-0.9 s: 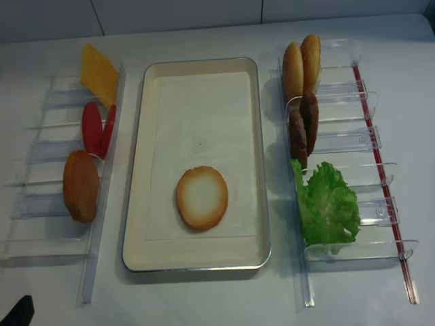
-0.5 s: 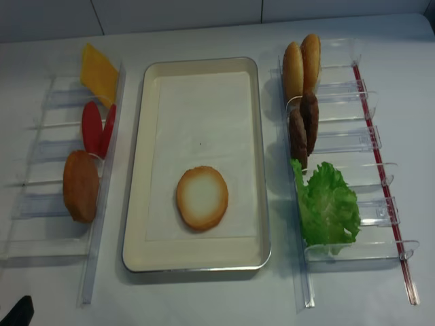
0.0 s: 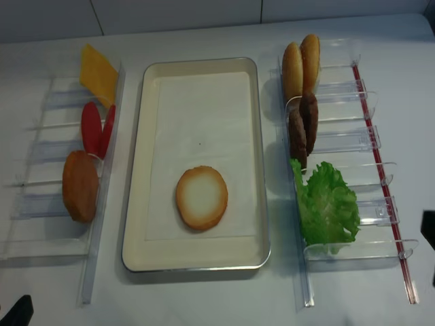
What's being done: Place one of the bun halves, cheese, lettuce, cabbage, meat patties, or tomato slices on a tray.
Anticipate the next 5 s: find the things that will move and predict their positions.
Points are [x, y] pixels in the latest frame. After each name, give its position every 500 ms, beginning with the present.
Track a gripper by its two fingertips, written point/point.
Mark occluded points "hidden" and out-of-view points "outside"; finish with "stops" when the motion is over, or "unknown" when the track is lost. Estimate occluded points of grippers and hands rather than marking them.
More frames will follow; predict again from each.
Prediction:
round green lettuce leaf: [302, 200] [302, 200] [301, 201] [301, 202] [232, 197] [187, 199] [193, 202] [200, 199] [202, 197] stops
right gripper: outside [406, 195]/[415, 199] [356, 189]/[366, 192] [307, 183]/[316, 185] [222, 176]/[228, 180] [181, 179]/[185, 185] [194, 181]/[199, 186] [202, 178]/[206, 183] [197, 172]/[207, 169] [244, 124]/[255, 121] [278, 90]/[290, 88]

